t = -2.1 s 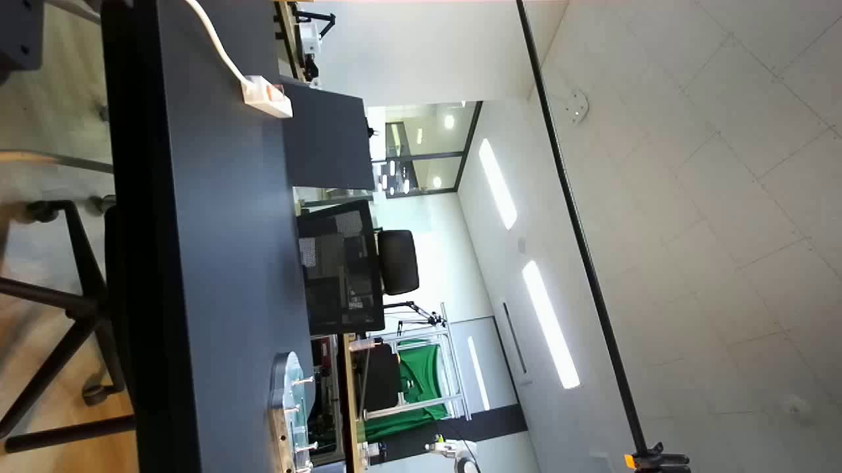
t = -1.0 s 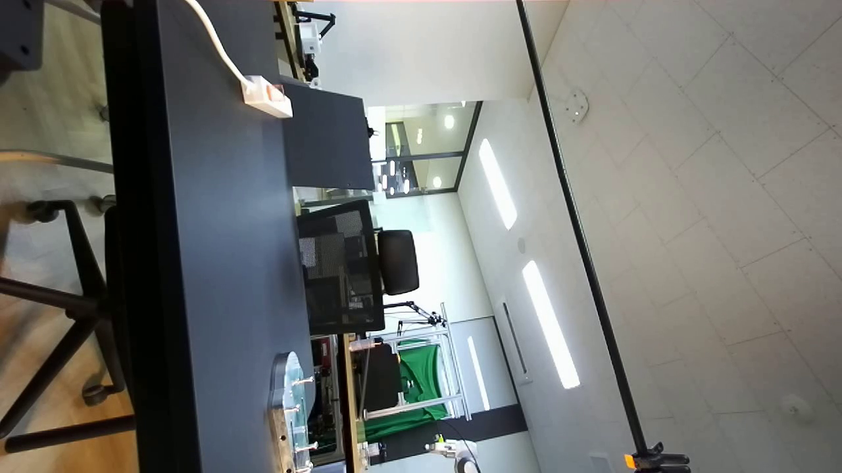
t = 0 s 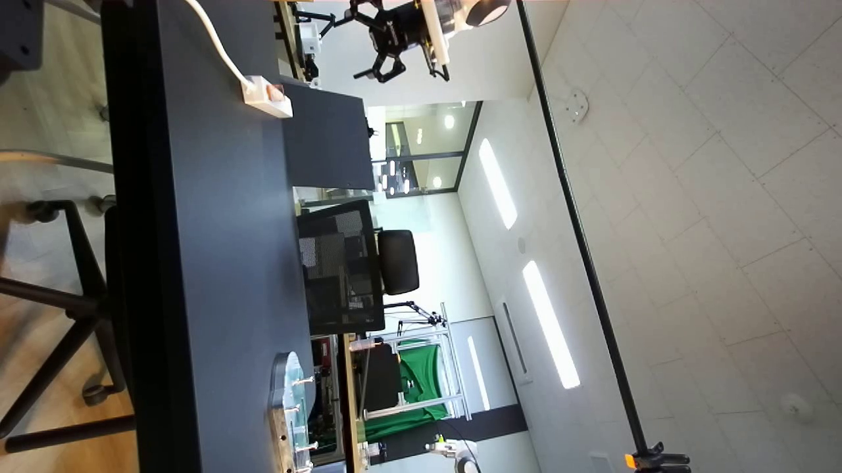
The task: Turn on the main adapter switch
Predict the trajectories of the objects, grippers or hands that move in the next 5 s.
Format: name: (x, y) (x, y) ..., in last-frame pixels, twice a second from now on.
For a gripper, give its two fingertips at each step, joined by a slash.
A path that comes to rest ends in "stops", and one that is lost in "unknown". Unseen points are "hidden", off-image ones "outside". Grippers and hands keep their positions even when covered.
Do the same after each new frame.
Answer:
gripper: (354, 76)/(333, 26) (348, 79)/(328, 32) (342, 83)/(322, 38) (334, 86)/(317, 46) (318, 89)/(310, 67) (304, 90)/(302, 84) (290, 88)/(289, 85) (279, 87)/(277, 85) (275, 89)/(273, 87) stops

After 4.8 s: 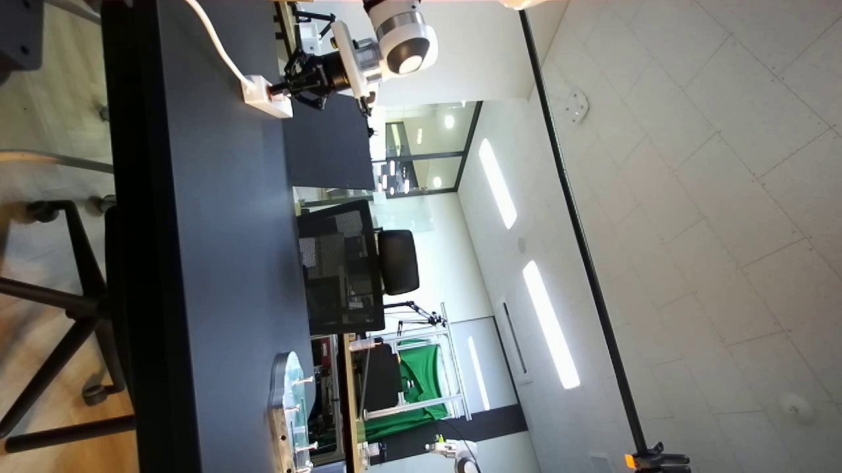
gripper: (270, 92)/(268, 89) (270, 93)/(268, 90) (270, 93)/(268, 91) (271, 91)/(270, 89) (278, 86)/(276, 84) (293, 86)/(292, 83) (287, 83)/(286, 80) (284, 83)/(283, 80) (276, 88)/(275, 85) (269, 92)/(268, 89) (267, 93)/(266, 91)

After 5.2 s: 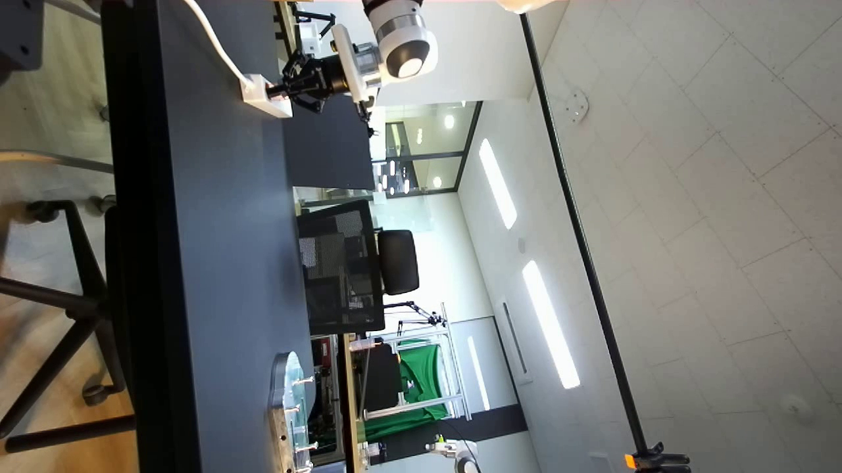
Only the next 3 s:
gripper: (267, 93)/(266, 91) (267, 96)/(266, 93) (268, 105)/(268, 102) (268, 106)/(270, 104) (274, 114)/(275, 112) (318, 113)/(318, 104) (333, 126)/(327, 92)

